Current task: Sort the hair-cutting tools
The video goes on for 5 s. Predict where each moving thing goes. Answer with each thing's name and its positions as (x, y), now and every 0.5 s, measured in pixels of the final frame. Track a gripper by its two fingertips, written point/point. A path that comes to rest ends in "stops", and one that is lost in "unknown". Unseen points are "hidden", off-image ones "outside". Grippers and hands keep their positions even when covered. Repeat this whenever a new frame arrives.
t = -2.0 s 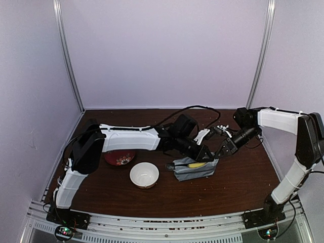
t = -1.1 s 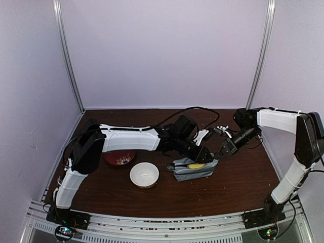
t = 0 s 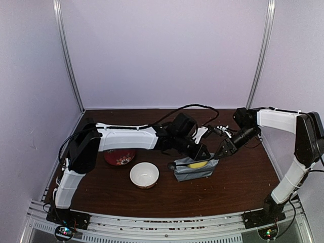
robot's left gripper: (209, 157)/(209, 158) (209, 169)/(210, 170) (205, 169)/(207, 172) (204, 155)/(208, 156) (208, 158)/(210, 159) (209, 160)/(211, 160) (211, 159)/(211, 159) (209, 161)/(209, 161) (208, 162)/(209, 162) (208, 159)/(212, 160) (210, 160)/(214, 161)

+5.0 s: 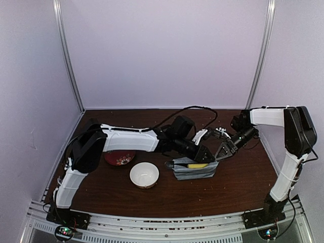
robot's left gripper: (210, 160)/(214, 161) (213, 162)/(214, 162) (208, 165)/(208, 165) (208, 162)/(208, 162) (201, 164)/(202, 164) (203, 161)/(206, 163) (202, 162)/(205, 164) (206, 163)/(209, 165) (210, 164)/(210, 165) (207, 163)/(207, 163) (198, 165)/(198, 165)

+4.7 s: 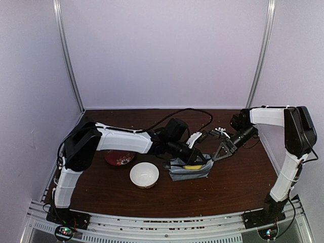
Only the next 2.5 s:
grey zipper pouch: (190, 168) (194, 166) (197, 165) stops
robot's left gripper: (205, 163)/(205, 163) (191, 165)/(191, 165) (180, 169)/(181, 169) (173, 168)/(176, 170) (132, 118)/(137, 123) unknown
robot's right gripper: (215, 160)/(215, 160) (217, 156)/(218, 156) (220, 155)/(221, 155) (221, 153)/(222, 154) (234, 117)/(245, 109) unknown

